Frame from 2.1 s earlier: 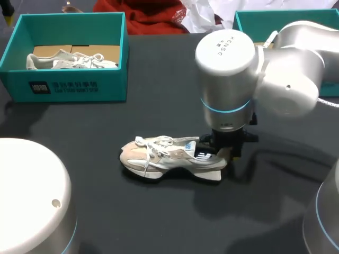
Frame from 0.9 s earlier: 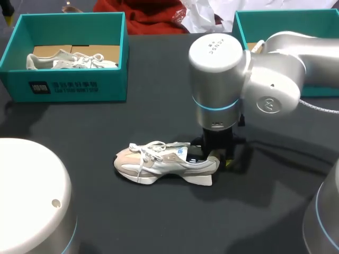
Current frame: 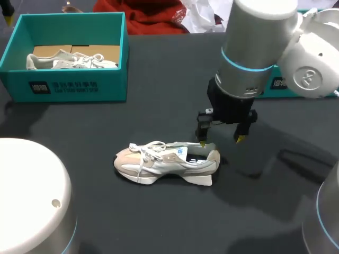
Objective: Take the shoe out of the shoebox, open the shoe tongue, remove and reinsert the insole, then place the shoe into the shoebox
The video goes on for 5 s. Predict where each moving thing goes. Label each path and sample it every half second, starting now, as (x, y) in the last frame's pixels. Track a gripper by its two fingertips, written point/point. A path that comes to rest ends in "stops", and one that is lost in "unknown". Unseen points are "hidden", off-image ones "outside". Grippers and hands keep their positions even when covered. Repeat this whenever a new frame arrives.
robot's right gripper: (202, 146)/(232, 141) (220, 148)/(246, 140) (236, 155)/(248, 143) (252, 162)/(249, 147) (257, 163)/(255, 145) (261, 171)/(260, 150) (268, 175)/(265, 151) (267, 179)/(263, 154) (264, 178)/(260, 153) (258, 180)/(255, 155) (248, 181)/(246, 156)

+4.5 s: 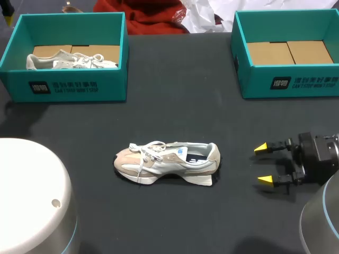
robot's right gripper: (258, 180)/(255, 155) (248, 181)/(246, 156) (239, 181)/(239, 156) (229, 180)/(230, 155) (217, 178)/(220, 154) (209, 178)/(213, 154) (203, 177)/(206, 153) (199, 178)/(202, 154) (197, 177)/(200, 156) (198, 175)/(199, 154) (199, 174)/(200, 152)

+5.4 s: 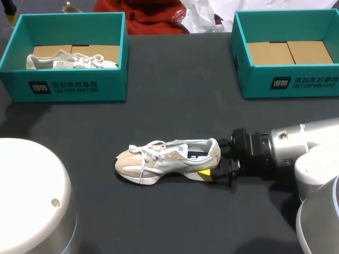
robot's left gripper: (9, 23)/outside (27, 43)/outside (38, 47)/(9, 61) (58, 64)/(45, 81) (77, 73)/(82, 91) (78, 78)/(97, 90) (99, 102)/(129, 112) (107, 109)/(137, 117) (133, 126)/(165, 134) (147, 133)/(178, 140) (159, 138)/(189, 144)

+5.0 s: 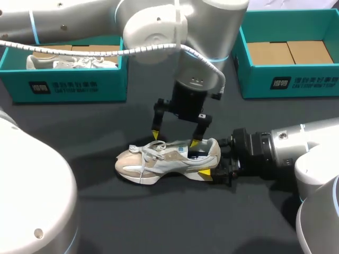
robot's left gripper: (159, 138)/(189, 144) (164, 146)/(194, 151) (160, 150)/(187, 156) (159, 150)/(178, 154) (164, 149)/(177, 152) (164, 146)/(174, 149) (160, 146)/(161, 146) (143, 147)/(144, 147) (132, 154)/(133, 154) (125, 160)/(126, 160) (116, 160)/(128, 161)

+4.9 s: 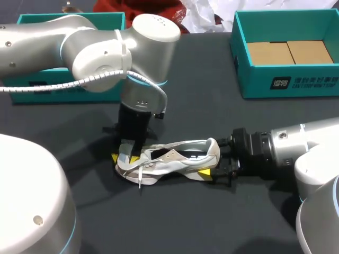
robot's left gripper: (117, 160)/(129, 162) (112, 157)/(126, 159) (121, 141)/(136, 143) (132, 121)/(148, 125) (153, 110)/(164, 116) (175, 115)/(175, 115) (182, 122)/(182, 122) (187, 133)/(187, 133) (191, 147)/(191, 148) (190, 150)/(190, 150) (191, 151)/(191, 151)

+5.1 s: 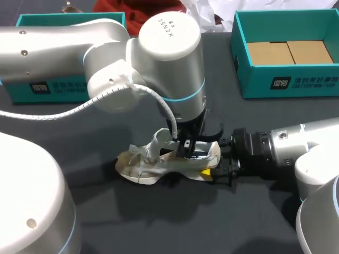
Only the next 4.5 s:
robot's left gripper: (191, 151)/(191, 151) (192, 152)/(192, 152) (193, 154)/(193, 154) (188, 158)/(188, 158) (190, 160)/(190, 160) (185, 163)/(185, 163) (178, 166)/(178, 166) (176, 164)/(174, 169) (178, 162)/(176, 172) (177, 162)/(177, 165)

